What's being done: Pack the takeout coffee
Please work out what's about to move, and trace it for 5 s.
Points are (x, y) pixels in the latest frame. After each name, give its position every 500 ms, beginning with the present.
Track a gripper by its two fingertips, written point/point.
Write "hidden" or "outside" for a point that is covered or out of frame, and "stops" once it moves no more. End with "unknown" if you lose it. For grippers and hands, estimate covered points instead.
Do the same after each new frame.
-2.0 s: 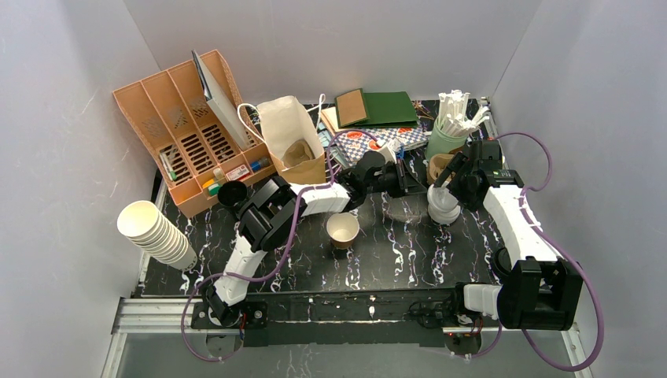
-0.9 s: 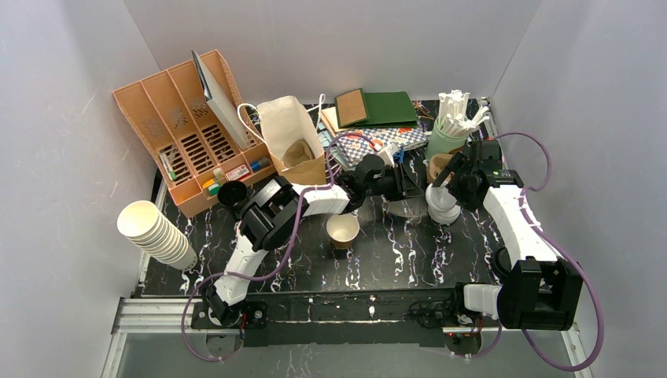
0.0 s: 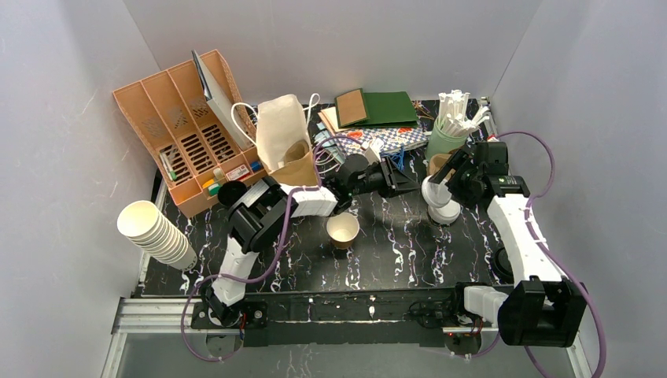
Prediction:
white plastic lid: (437, 192) (432, 184) (432, 182) (432, 180) (431, 179) (431, 179) (431, 178) (430, 178) (436, 180) (446, 184) (449, 191)
white plastic lid: (436, 194) (430, 186) (430, 184) (430, 182) (429, 181) (429, 181) (428, 182) (424, 183) (418, 186) (418, 204) (418, 220)
brown paper bag: (287, 144) (281, 147) (281, 147) (281, 147) (280, 147) (279, 147) (280, 148) (281, 148) (281, 149) (283, 154) (283, 158)
robot's left gripper: (417, 188)/(419, 186) (419, 173)/(422, 170) (417, 176)/(420, 172) (418, 174)/(419, 174) (417, 172)/(417, 172) (413, 171)/(414, 169) (415, 173)/(417, 170) (418, 173)/(419, 172) (417, 174)/(417, 173) (416, 191)/(417, 191) (417, 215)/(418, 215)
robot's right gripper: (432, 180)/(452, 196) (429, 173)/(446, 188) (431, 170)/(448, 185) (428, 169)/(445, 184) (429, 169)/(445, 184) (429, 168)/(446, 183) (427, 169)/(443, 184) (426, 169)/(442, 184) (430, 169)/(447, 184) (445, 174)/(465, 189) (445, 183)/(466, 198)

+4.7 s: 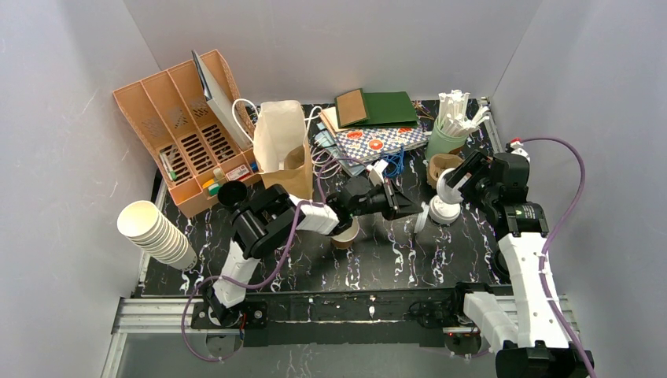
white plastic lid: (450, 187) (447, 195) (445, 197) (435, 202) (412, 210) (380, 216) (355, 223) (345, 226) stops
white plastic lid: (421, 217) (416, 222) (461, 251) (474, 266) stops
robot's left gripper: (422, 209)/(422, 208) (415, 214)/(417, 213) (395, 209)/(400, 208) (388, 192)/(399, 193) (338, 188)/(356, 193) (293, 210)/(323, 215) (292, 232)/(309, 233) (297, 234)/(312, 235) stops
robot's right gripper: (448, 176)/(469, 191) (445, 184)/(465, 199) (441, 186)/(462, 201) (432, 192)/(453, 205) (399, 205)/(421, 211) (369, 211)/(392, 210) (338, 220)/(361, 212) (335, 225)/(358, 214) (334, 227)/(356, 215) stops

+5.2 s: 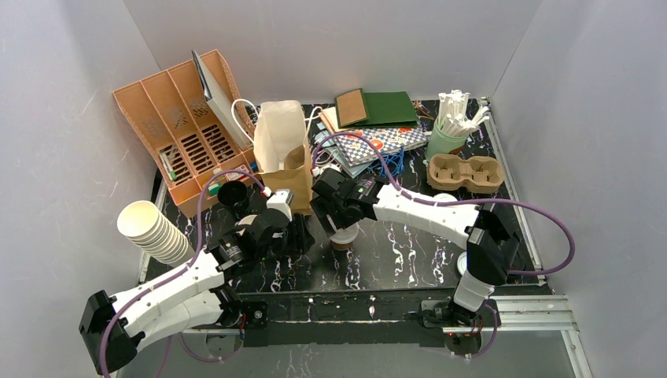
robot's left gripper: (300, 238)/(313, 239) (300, 239)/(312, 239) (301, 240)/(312, 239) (304, 235)/(315, 233) (308, 232)/(317, 230) (306, 223)/(315, 221) (303, 221)/(315, 220) (313, 223)/(337, 227) (325, 217)/(356, 228) stops
robot's right gripper: (330, 229)/(352, 217) (330, 230)/(352, 218) (330, 229)/(352, 218) (331, 229)/(352, 217) (328, 226)/(350, 215) (331, 232)/(355, 216) (334, 232)/(359, 216) (367, 211)/(393, 207) (367, 222)/(386, 223) stops

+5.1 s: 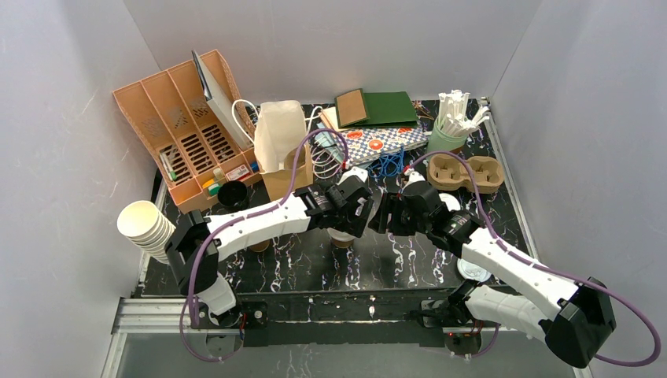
robot's left gripper: (329, 217)/(357, 228) (332, 217)/(357, 227) (331, 218)/(356, 227) (329, 218)/(354, 227) (329, 219)/(353, 227) (328, 219)/(353, 226) (329, 219)/(353, 227) (327, 219)/(356, 230) (326, 209)/(358, 221) (283, 204)/(319, 214) (247, 200)/(286, 205)
robot's right gripper: (370, 223)/(387, 225) (369, 224)/(385, 226) (366, 226)/(382, 227) (363, 233)/(377, 234) (363, 229)/(375, 231) (365, 227)/(377, 229) (369, 228)/(381, 230) (373, 224)/(386, 226) (369, 219)/(394, 217) (351, 223)/(373, 208) (335, 234)/(355, 214)

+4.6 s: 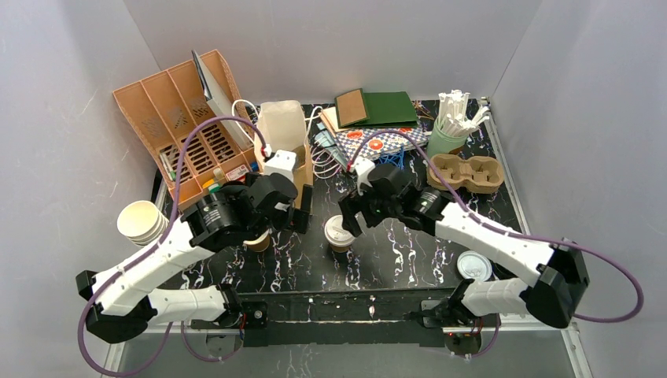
brown paper coffee cup: (340, 234) (340, 234) (340, 234) (341, 232) (357, 217) (373, 208) (389, 199) stops
white plastic lid: (340, 230) (340, 230) (340, 230) (341, 228) (358, 212) (374, 202) (390, 193) stops
robot's left gripper: (269, 204)/(307, 213) (241, 198)/(281, 203) (234, 197)/(274, 201) (233, 197)/(274, 201) (239, 210)/(277, 214) (254, 230)/(280, 233) (260, 236)/(280, 237) (260, 231)/(274, 231) (263, 229)/(272, 229) (281, 233)/(283, 233) (332, 238)/(333, 239)
robot's right gripper: (343, 225)/(365, 208) (334, 235)/(354, 215) (331, 240)/(351, 220) (332, 238)/(350, 219) (355, 206)/(378, 195) (382, 190)/(406, 185) (381, 190)/(409, 186) (384, 181)/(413, 176) (398, 194)/(428, 197) (414, 213)/(443, 225) (449, 223)/(468, 248)

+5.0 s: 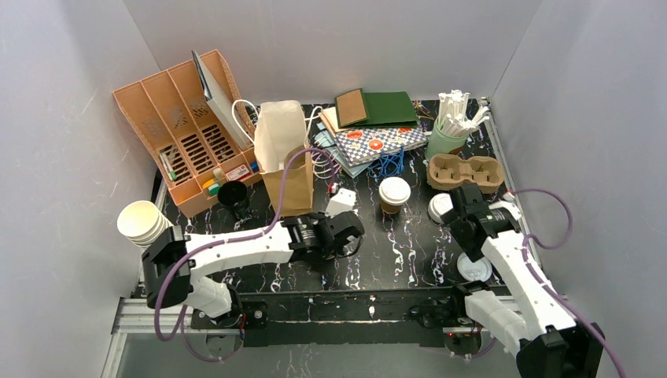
white plastic lid: (474, 266) (474, 266) (474, 266) (475, 265) (475, 262) (475, 262) (476, 262) (477, 256) (468, 233) (433, 192) (400, 181)
robot's left gripper: (334, 237)/(336, 238) (354, 227)/(356, 228) (361, 227)/(363, 228) (367, 223)/(370, 225) (365, 222)/(371, 226) (370, 212)/(383, 220) (370, 205)/(384, 213) (369, 206)/(383, 214) (362, 206)/(377, 214) (338, 196)/(361, 206) (352, 182)/(372, 204)
robot's right gripper: (451, 225)/(470, 250) (477, 244)/(482, 272) (485, 238)/(488, 262) (481, 244)/(483, 253) (489, 230)/(489, 231) (484, 237)/(487, 254) (483, 244)/(485, 259) (482, 252)/(482, 252) (477, 216)/(477, 216) (438, 174)/(438, 174) (392, 168)/(392, 168)

